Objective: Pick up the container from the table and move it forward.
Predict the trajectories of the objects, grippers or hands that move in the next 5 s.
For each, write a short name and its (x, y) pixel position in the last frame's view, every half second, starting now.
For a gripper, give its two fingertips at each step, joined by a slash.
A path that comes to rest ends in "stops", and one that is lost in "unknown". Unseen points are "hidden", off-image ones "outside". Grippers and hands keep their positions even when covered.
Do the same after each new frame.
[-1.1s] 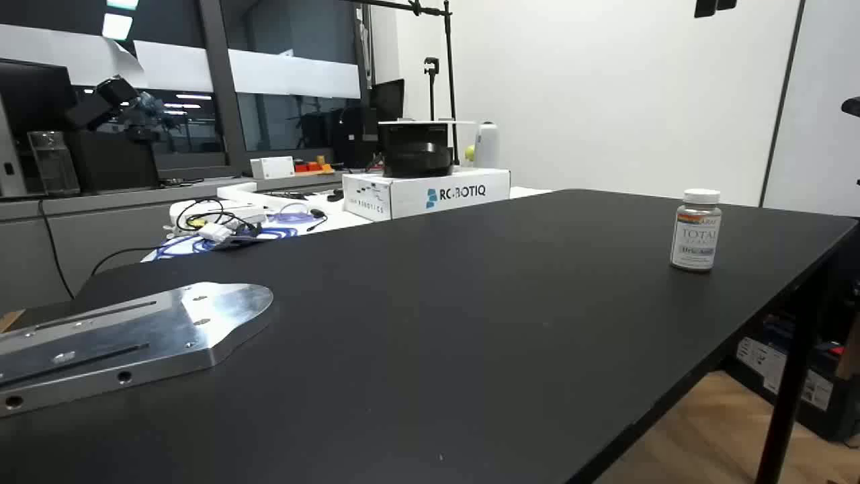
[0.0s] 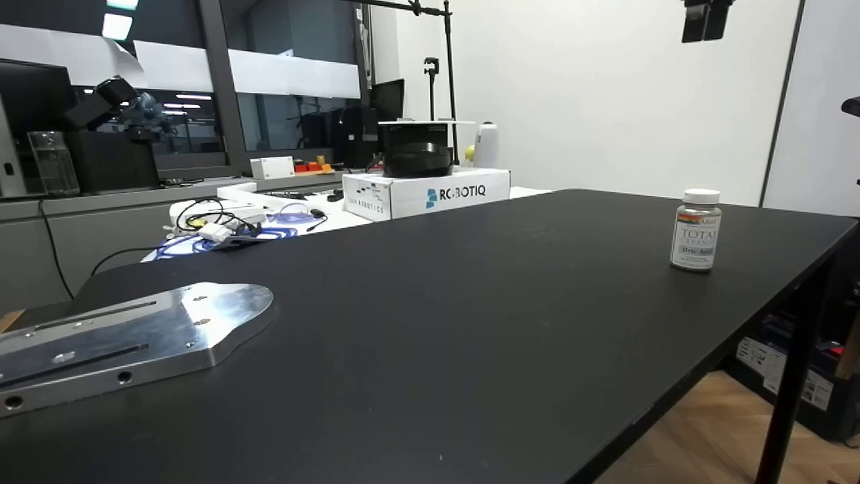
white-capped supplement bottle: (696, 231) (696, 231) (696, 231) (696, 231) (695, 232) (690, 234) (679, 206) (680, 186) (644, 182) (606, 179) (568, 176)
black two-finger gripper: (692, 40)/(714, 38) (688, 112)/(712, 108) (672, 153)/(707, 147) (681, 179)/(720, 172) (675, 199)/(711, 191) (678, 210)/(701, 204) (671, 183)/(689, 177) (673, 160)/(691, 156) (638, 158)/(655, 154) (600, 158)/(617, 154) (562, 157)/(579, 153)

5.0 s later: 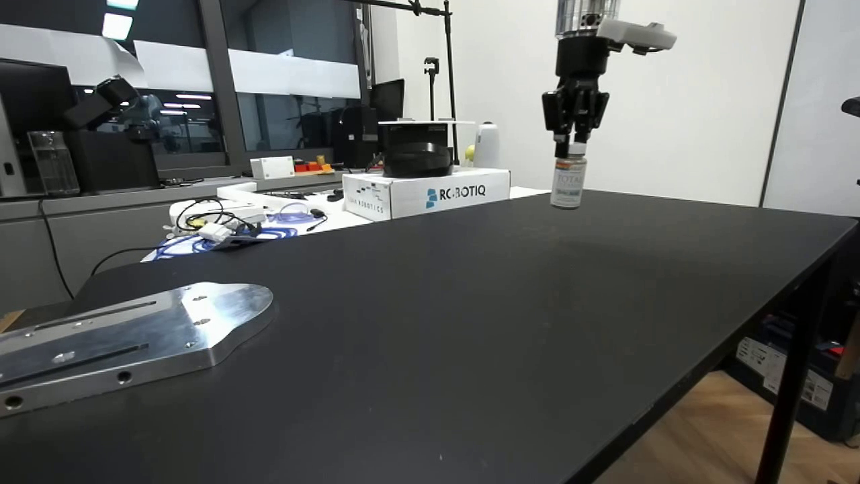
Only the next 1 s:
white-capped supplement bottle: (568, 176) (524, 192) (480, 208)
black two-finger gripper: (562, 157)/(579, 153) (516, 173)/(534, 169) (470, 189)/(488, 185)

